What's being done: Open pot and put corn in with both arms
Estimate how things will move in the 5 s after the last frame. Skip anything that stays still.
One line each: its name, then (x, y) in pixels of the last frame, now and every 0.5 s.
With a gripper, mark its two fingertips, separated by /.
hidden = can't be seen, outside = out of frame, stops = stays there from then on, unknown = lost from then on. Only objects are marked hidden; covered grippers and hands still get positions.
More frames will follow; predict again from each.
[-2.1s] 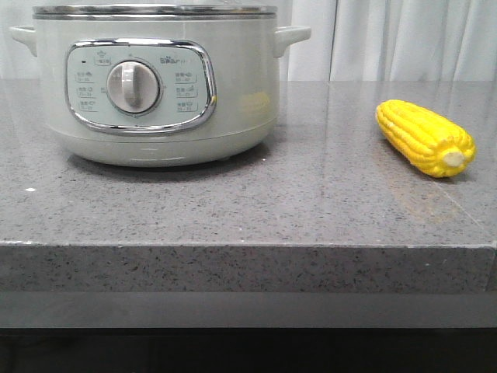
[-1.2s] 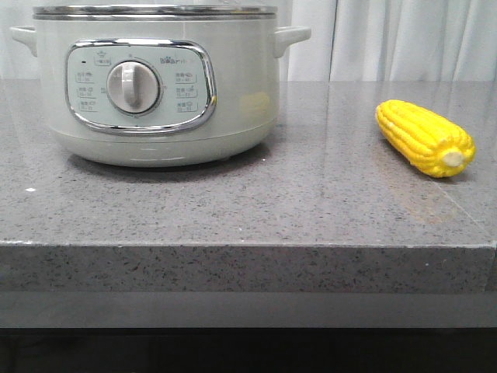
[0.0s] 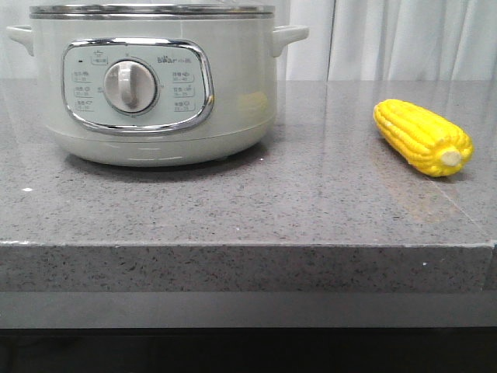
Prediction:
glass pot lid with steel rim: (155, 6) (155, 6) (154, 6) (154, 6) (154, 6) hidden hidden (6, 48) (3, 33) stops
yellow corn cob: (426, 138) (426, 138) (426, 138) (426, 138) (426, 138) (426, 138) (426, 138) (426, 138) (426, 138) (422, 136) (361, 92)
right gripper: outside outside outside outside outside outside outside outside (419, 97)/(463, 88) (378, 128)/(431, 117) outside

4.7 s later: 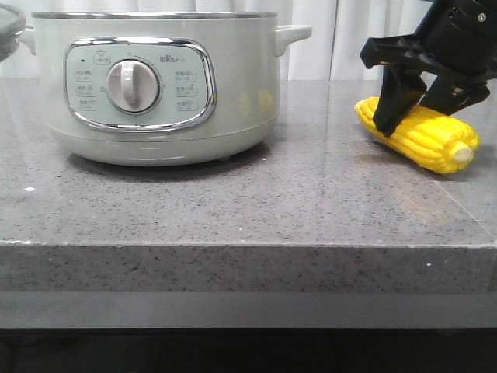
yellow corn cob: (419, 134) (319, 62) (236, 2) hidden hidden hidden hidden hidden hidden hidden hidden
right gripper: (383, 134)/(426, 120) outside outside (157, 15)/(206, 15) outside outside outside outside outside outside outside

